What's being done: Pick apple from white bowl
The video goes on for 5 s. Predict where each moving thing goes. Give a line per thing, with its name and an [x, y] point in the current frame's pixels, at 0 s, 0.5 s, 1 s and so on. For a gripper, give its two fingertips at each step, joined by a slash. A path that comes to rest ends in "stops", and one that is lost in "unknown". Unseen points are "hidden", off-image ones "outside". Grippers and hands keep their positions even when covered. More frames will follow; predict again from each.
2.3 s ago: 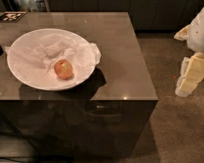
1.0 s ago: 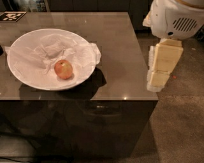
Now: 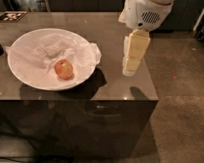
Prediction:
robot gripper: [128, 74]/[120, 20] [119, 69]/[111, 20] [112, 69]/[107, 23] [100, 70]/[95, 26] [88, 71]/[84, 29] [73, 71]/[70, 31] [66, 71]/[65, 33] [66, 73]/[67, 37] [65, 76]/[67, 41] [63, 78]/[67, 44] [59, 81]/[63, 46]

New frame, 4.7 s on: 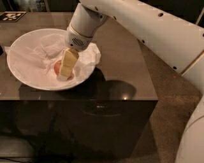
red-yellow apple: [63, 69] [63, 69] [63, 69] [63, 69] [63, 69] [63, 69] [62, 68] [62, 68] [62, 67] [59, 65] [58, 60]
robot gripper: [62, 79]/[67, 45] [57, 81]/[61, 47] [57, 82]/[62, 49] [60, 81]/[65, 51] [62, 80]/[68, 52] [62, 78]/[66, 57] [63, 75]/[65, 62] [63, 75]/[65, 61] [62, 75]/[64, 60] [60, 73]/[61, 58] [58, 69]/[60, 53]

